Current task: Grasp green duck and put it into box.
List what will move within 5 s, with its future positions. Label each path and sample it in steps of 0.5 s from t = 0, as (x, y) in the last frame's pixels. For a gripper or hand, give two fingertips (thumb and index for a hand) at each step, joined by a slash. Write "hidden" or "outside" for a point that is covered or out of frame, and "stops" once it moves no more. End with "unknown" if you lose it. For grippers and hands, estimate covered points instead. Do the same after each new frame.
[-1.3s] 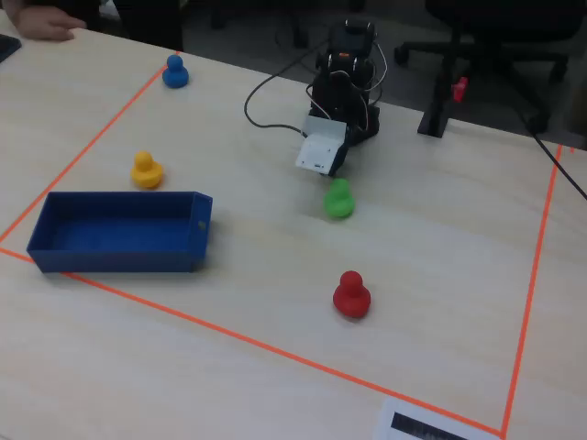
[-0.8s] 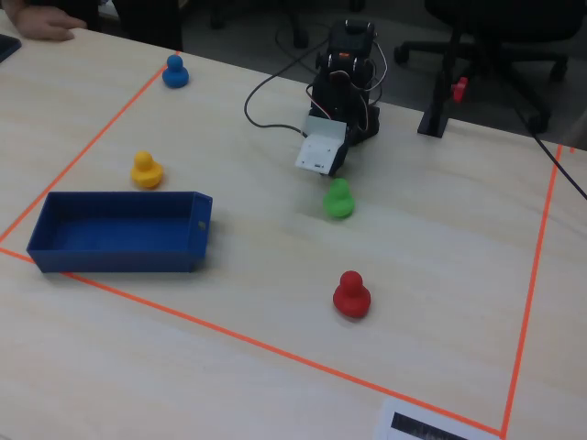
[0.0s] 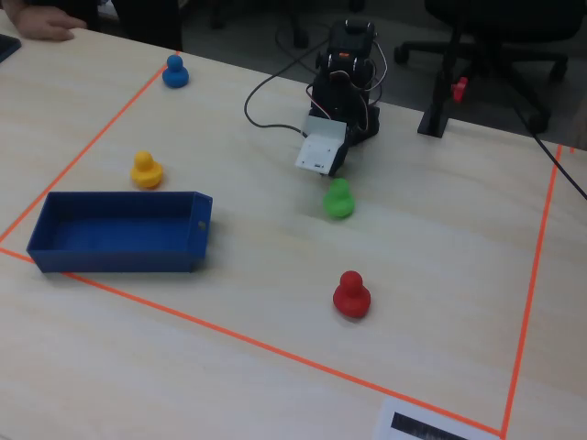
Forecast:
green duck: (339, 200) (339, 200) (339, 200) (339, 200) (339, 200) (339, 201) (339, 201) (331, 202) (319, 199) (232, 194) (137, 195)
gripper: (325, 177)/(325, 177) (325, 177)/(325, 177) (325, 177)/(326, 177) (326, 177)/(326, 177) (323, 182)/(348, 186) (323, 191)/(358, 196) (322, 196)/(354, 201) (321, 198)/(335, 200) (316, 197)/(321, 198) (267, 184)/(272, 185) (135, 190)/(138, 193)

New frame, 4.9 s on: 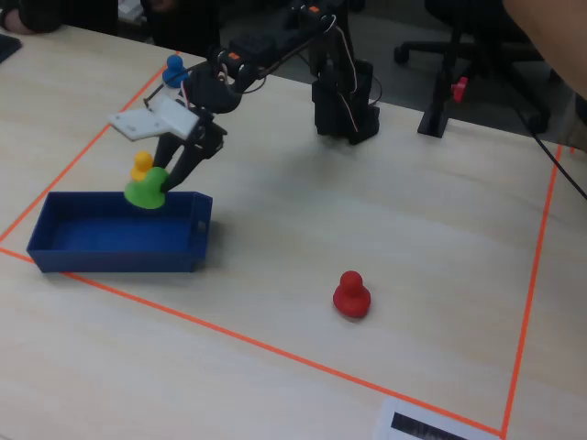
green duck: (147, 190) (97, 218) (100, 236) (101, 240) stops
hand on the right: outside (61, 20)/(58, 32) (69, 35)/(71, 49) stops
gripper: (158, 188)/(161, 191) (104, 214)/(106, 217) (113, 232)/(116, 235) (116, 203)/(132, 221) (175, 158)/(175, 158) (301, 152)/(301, 152) (313, 172)/(313, 172) (316, 177)/(316, 177) (318, 174)/(318, 174) stops

